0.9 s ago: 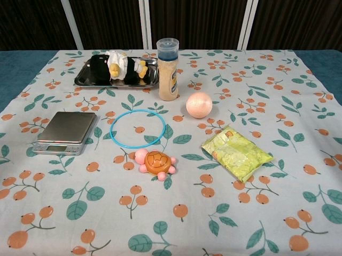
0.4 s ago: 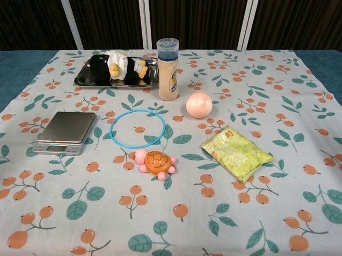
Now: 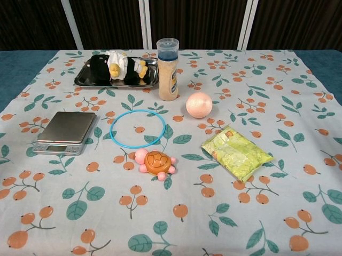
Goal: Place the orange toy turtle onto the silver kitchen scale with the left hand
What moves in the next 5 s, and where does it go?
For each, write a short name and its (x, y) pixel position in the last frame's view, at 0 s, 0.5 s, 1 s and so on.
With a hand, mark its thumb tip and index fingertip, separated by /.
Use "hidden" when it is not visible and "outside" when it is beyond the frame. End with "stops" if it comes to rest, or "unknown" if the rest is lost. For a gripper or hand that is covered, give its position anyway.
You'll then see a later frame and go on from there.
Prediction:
left robot hand: outside outside outside (0, 165)/(20, 138) (0, 167)/(30, 141) (0, 170)/(38, 144) (0, 172)/(38, 146) (0, 173)/(40, 146) (0, 173)/(40, 145) (0, 154)/(36, 117) (44, 126)/(95, 59)

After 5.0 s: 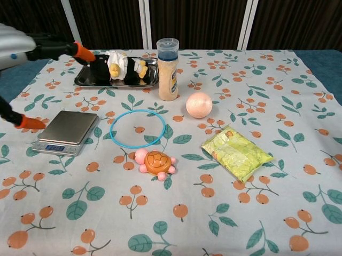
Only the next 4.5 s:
orange toy turtle: (156, 163) (156, 163) (156, 163) (156, 163) (158, 158) (127, 121) (62, 105) (45, 105) (55, 117) (58, 123)
left robot hand: (44, 126)/(95, 59) (119, 147)/(168, 95) (133, 167)/(178, 125) (141, 177)/(182, 143) (151, 167)/(173, 150) (122, 132)/(145, 113) (59, 117)/(80, 97) (42, 115)/(62, 96) (48, 128)/(73, 103) (44, 115)/(74, 80)

